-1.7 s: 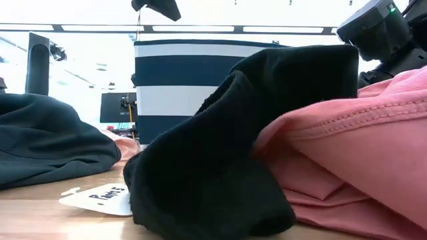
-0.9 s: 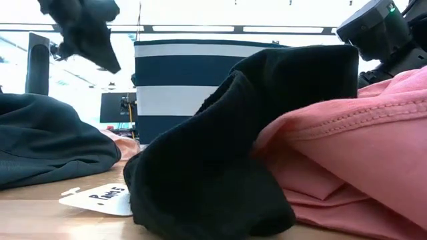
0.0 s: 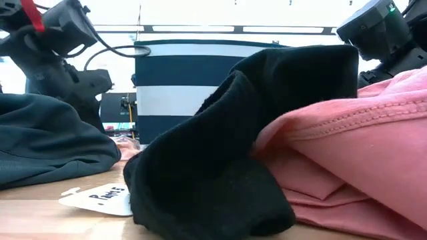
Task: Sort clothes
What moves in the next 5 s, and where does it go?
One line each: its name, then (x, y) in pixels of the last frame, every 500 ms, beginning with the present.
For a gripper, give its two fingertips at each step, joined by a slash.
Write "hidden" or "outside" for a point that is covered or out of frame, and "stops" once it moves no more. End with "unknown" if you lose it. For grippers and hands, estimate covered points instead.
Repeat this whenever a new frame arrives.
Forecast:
small light pink garment: (115, 148) (120, 146) (124, 144) (128, 144) (141, 133) (169, 84) (189, 10) (179, 57) hidden hidden hidden
robot's left gripper: (103, 143)/(107, 142) (124, 123)/(124, 123) (154, 46)/(154, 46) (139, 95)/(141, 90) (131, 146)/(133, 145) (196, 14)/(196, 14) outside (180, 33)/(184, 32) (175, 38)/(179, 36) (164, 44)/(168, 42) (127, 33)/(131, 29)

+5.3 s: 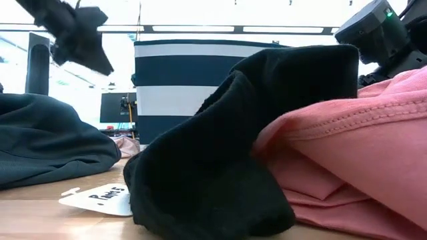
light pink garment with tag: (110, 146) (110, 146) (110, 145) (106, 125) (142, 58) (165, 44) (179, 45) hidden hidden hidden hidden
robot's left gripper: (110, 75)/(115, 71) (87, 129)/(94, 127) (69, 154)/(75, 154) (103, 117)/(103, 117) (142, 16)/(142, 16) outside (177, 23)/(177, 23) (170, 70)/(173, 69) (169, 54)/(175, 49) (131, 34)/(138, 30) (113, 87)/(121, 83)

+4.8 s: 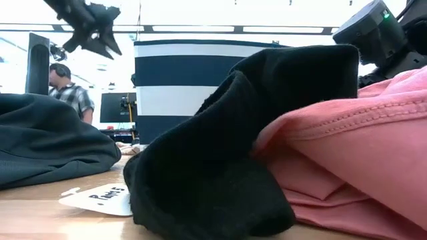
small beige sock: (129, 149) (129, 149) (129, 149) (129, 149) (130, 149) (131, 149) (128, 136) (122, 105) (131, 55) (176, 43) hidden
robot's left gripper: (115, 60)/(122, 56) (113, 109)/(121, 106) (119, 126)/(126, 126) (121, 142)/(129, 141) (124, 148)/(132, 146) (130, 154)/(130, 154) (118, 144)/(118, 144) (112, 100)/(112, 100) (122, 42)/(122, 42) (175, 33)/(175, 33) (204, 45)/(206, 43)

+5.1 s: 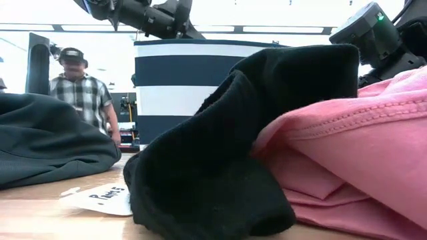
peach pink garment: hidden hidden hidden hidden hidden hidden (236, 81) (225, 27) hidden hidden hidden
robot's left gripper: (206, 46)/(208, 43) (204, 41)/(208, 34) (171, 25)/(173, 16) (142, 44)/(142, 34) (136, 67)/(134, 58) (135, 69)/(133, 62) stops
robot's right gripper: (291, 155)/(292, 155) (292, 155)/(292, 155) (293, 156)/(293, 156) (287, 133)/(286, 137) (264, 107)/(263, 112) (265, 160)/(265, 160) (240, 72)/(240, 73) outside (232, 21)/(234, 21) (222, 58)/(229, 61) outside/(247, 9)

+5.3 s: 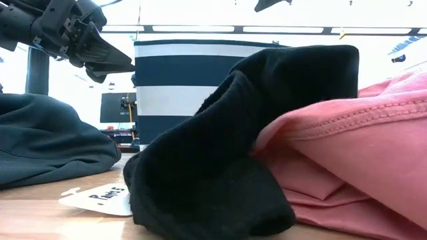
black pants with tag: (234, 145) (234, 145) (234, 145) (234, 141) (232, 142) (207, 117) (197, 69) (202, 114) (199, 147) stops
coral pink shirt: (357, 159) (357, 159) (357, 159) (357, 159) (357, 159) (348, 156) (344, 157) stops
robot's right gripper: outside/(258, 4) (284, 24)/(275, 51) (268, 67)/(261, 95) (257, 78)/(257, 79) (249, 53)/(249, 55) (223, 17)/(223, 17) outside outside (217, 7)/(218, 10) (203, 51)/(207, 58) (194, 39)/(203, 41)

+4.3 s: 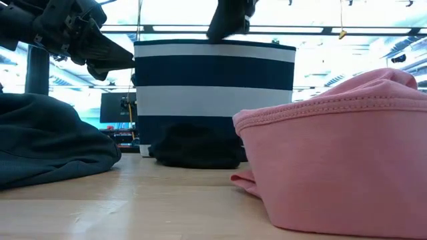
black pants with tag: (199, 147) (199, 147) (199, 147) (199, 147) (199, 147) (199, 147) (199, 147) (199, 147) (188, 148) (180, 149) (180, 149)
navy and white striped bin: (214, 99) (211, 101) (208, 104) (206, 106) (206, 105) (206, 105) (208, 105) (214, 99) (212, 92) (211, 97) (215, 99)
robot's right gripper: (210, 30)/(212, 36) (203, 75)/(208, 75) (201, 13)/(208, 19) (221, 44)/(225, 39) (216, 36)/(219, 34) (225, 51)/(227, 49) (234, 70)/(235, 68) (239, 60)/(239, 59) (247, 36)/(247, 36) (238, 58)/(238, 58) (242, 62)/(242, 61)

